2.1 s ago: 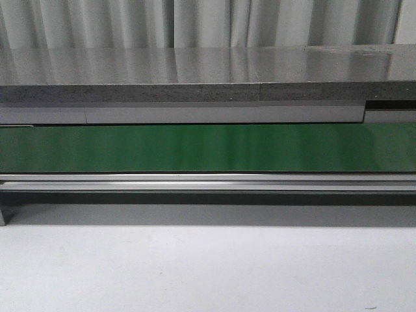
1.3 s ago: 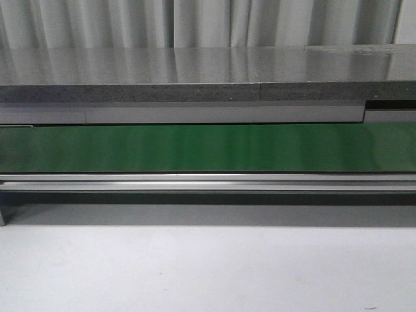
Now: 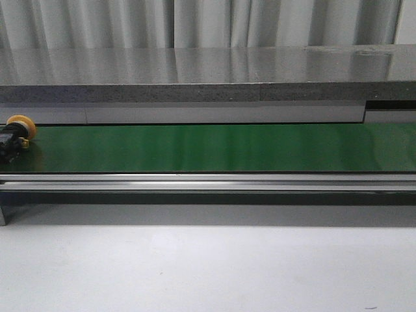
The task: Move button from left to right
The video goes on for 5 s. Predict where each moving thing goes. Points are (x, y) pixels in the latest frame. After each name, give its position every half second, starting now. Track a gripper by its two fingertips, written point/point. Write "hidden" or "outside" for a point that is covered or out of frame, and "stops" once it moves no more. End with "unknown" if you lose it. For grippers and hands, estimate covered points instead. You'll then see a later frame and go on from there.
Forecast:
black push button with yellow cap: (12, 138) (37, 139) (66, 139) (95, 139) (125, 139) (156, 139) (187, 139) (219, 139) (250, 139) (283, 138) (316, 138)
robot's right gripper: outside outside outside outside outside outside outside outside outside outside (345, 110)/(388, 110)

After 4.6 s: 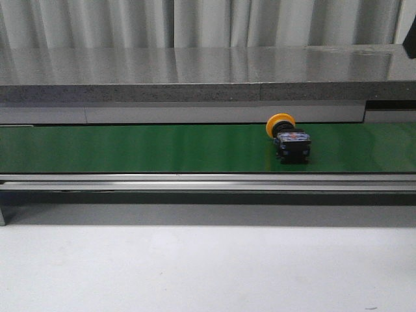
black push button with yellow cap: (289, 138) (322, 138) (343, 135) (356, 118) (413, 58) hidden hidden hidden hidden hidden hidden
robot's right gripper: (406, 53)/outside (340, 119)/(383, 119) (330, 135)/(370, 135) (335, 125)/(362, 125) outside outside outside outside outside outside outside

